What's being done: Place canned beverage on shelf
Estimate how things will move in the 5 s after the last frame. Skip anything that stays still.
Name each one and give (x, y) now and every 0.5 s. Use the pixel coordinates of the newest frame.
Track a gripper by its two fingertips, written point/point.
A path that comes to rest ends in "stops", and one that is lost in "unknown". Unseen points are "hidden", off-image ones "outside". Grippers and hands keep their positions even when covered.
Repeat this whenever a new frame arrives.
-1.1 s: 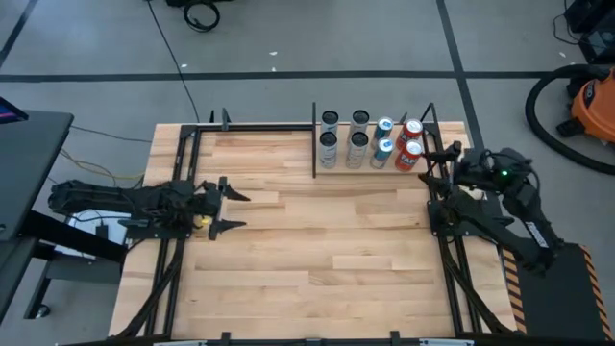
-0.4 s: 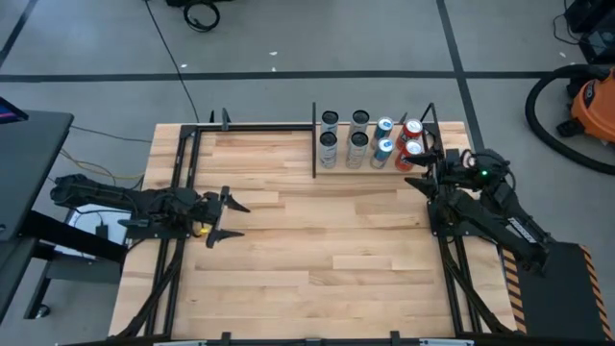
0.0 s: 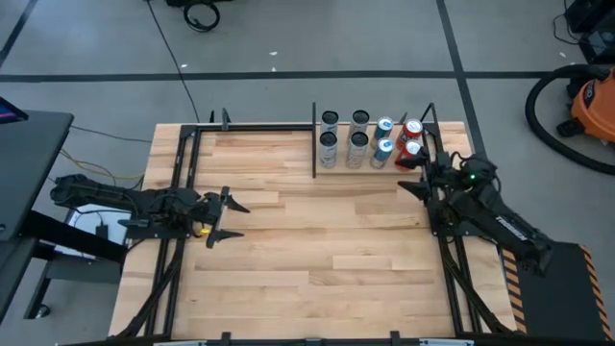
robot's left gripper: (250, 213)/(245, 235) (250, 210)/(246, 232) (249, 211)/(245, 233) (248, 207)/(246, 229) (248, 218)/(241, 240) (248, 218)/(242, 240) (248, 219)/(242, 240) (248, 218)/(242, 240) (247, 218)/(241, 239) (245, 210)/(239, 232) (245, 193)/(243, 214)
robot's right gripper: (398, 181)/(395, 162) (390, 173)/(393, 154) (388, 161)/(399, 146) (388, 161)/(400, 146) (388, 161)/(399, 146) (388, 161)/(399, 146) (388, 161)/(399, 146) (390, 158)/(401, 143) (388, 166)/(396, 148) (386, 189)/(387, 168) (388, 195)/(387, 173)

